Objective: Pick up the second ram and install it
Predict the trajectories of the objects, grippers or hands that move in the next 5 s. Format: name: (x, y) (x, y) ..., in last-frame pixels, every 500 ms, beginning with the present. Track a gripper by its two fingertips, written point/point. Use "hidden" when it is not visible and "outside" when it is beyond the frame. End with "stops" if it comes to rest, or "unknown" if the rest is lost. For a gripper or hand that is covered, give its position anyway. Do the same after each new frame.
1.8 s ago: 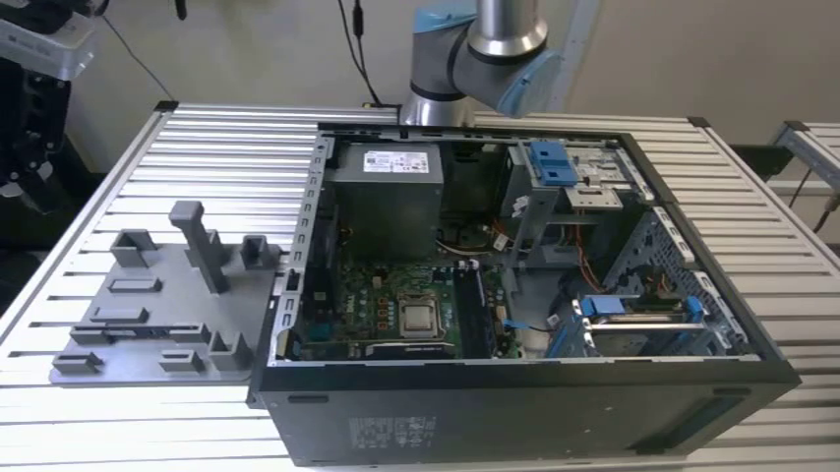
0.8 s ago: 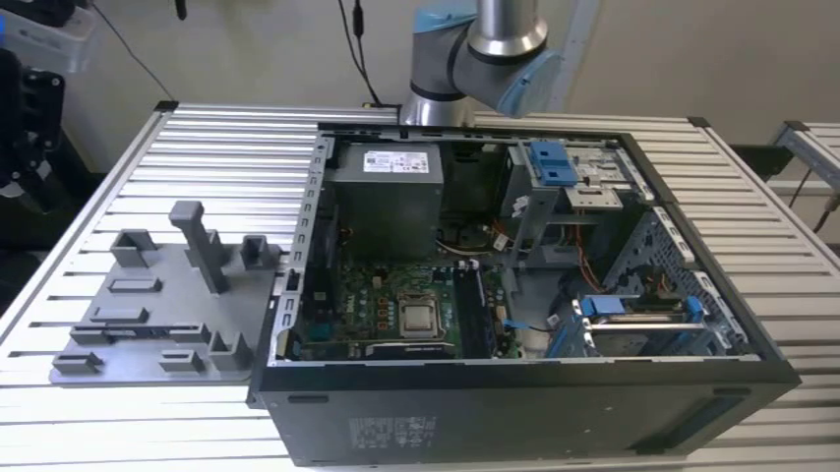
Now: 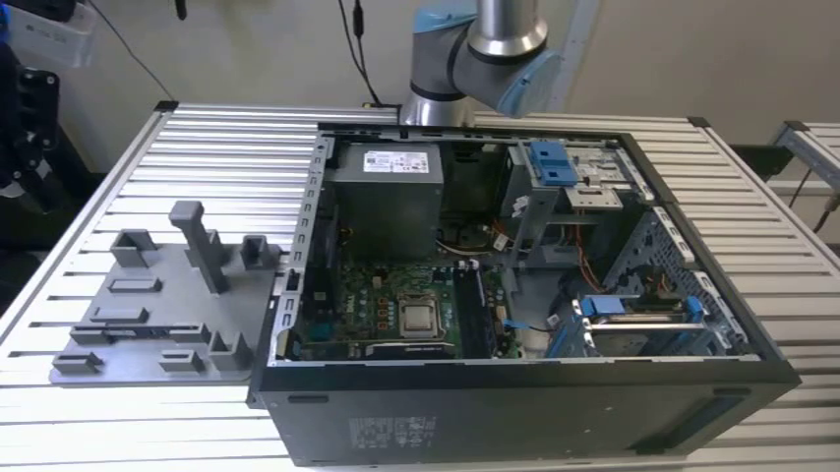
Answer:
gripper: (44, 205)/(43, 206) (43, 205)/(43, 206) (43, 205)/(43, 206) (43, 205)/(43, 206) (48, 206)/(48, 207) (52, 207)/(52, 207) (55, 209)/(55, 210) (57, 209)/(57, 210) (60, 206)/(55, 213) (68, 196)/(47, 224) (68, 196)/(47, 224)

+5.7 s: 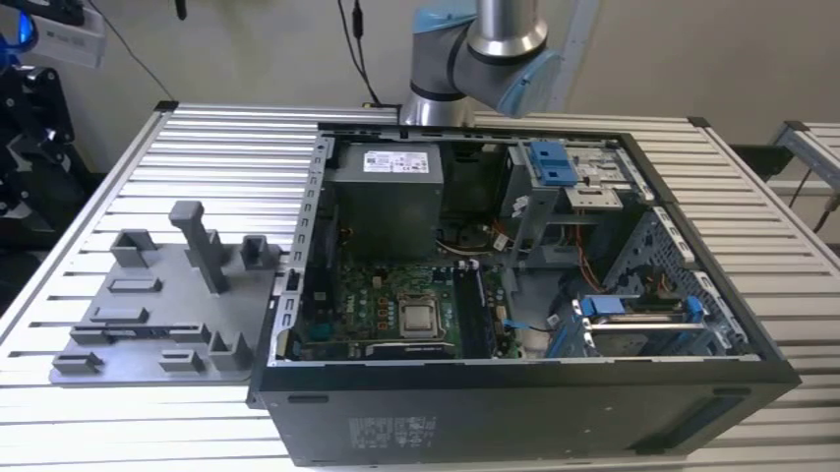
gripper: (69, 197)/(48, 225) (71, 199)/(50, 227) (73, 202)/(52, 230) (74, 204)/(53, 232) (75, 204)/(54, 233) (76, 207)/(56, 235) (78, 209)/(58, 238) (80, 212)/(60, 240) (82, 215)/(62, 243) (84, 217)/(65, 245) (88, 221)/(69, 249)

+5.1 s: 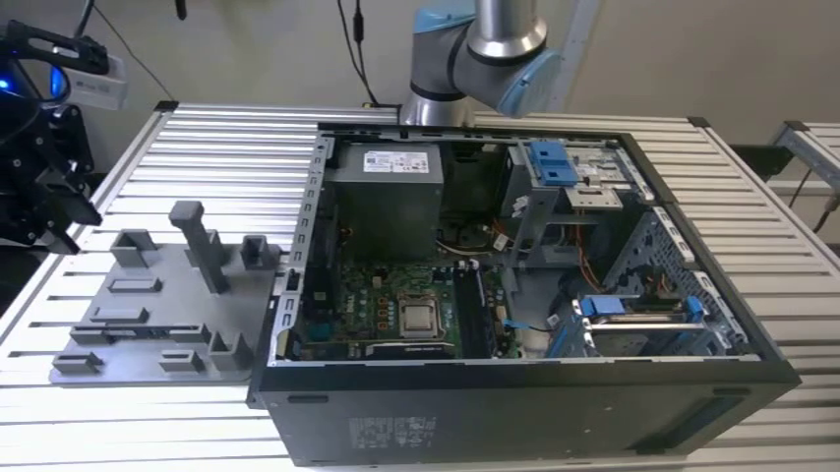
gripper: (89, 222)/(69, 250) (91, 226)/(72, 254) (94, 229)/(75, 257) (96, 233)/(78, 261) (99, 237)/(81, 265) (102, 241)/(84, 268) (104, 244)/(86, 271) (106, 246)/(89, 274) stops

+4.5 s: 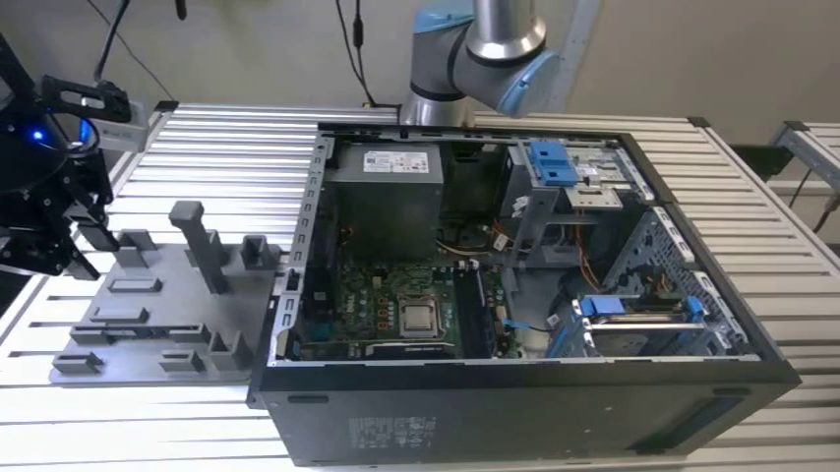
gripper: (107, 248)/(90, 275) (108, 249)/(91, 276) (111, 253)/(94, 281) (114, 259)/(98, 286) (118, 264)/(103, 291) (122, 269)/(106, 296) (124, 274)/(110, 300) (126, 278)/(111, 305) (128, 283)/(114, 310) (131, 287)/(117, 314) (133, 290)/(119, 317)

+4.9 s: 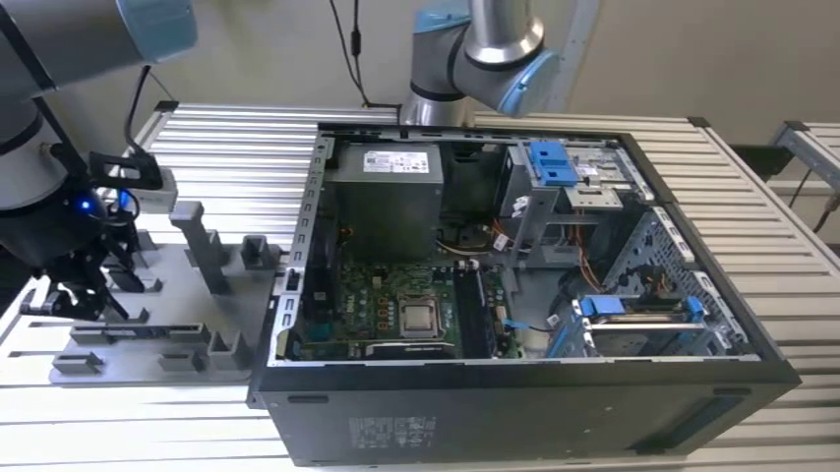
gripper: (133, 290)/(119, 316) (134, 292)/(120, 318) (135, 292)/(121, 318) (136, 294)/(123, 321) (137, 296)/(124, 322) (138, 298)/(125, 324) (140, 301)/(127, 327) (143, 304)/(130, 330) (143, 307)/(131, 333) stops

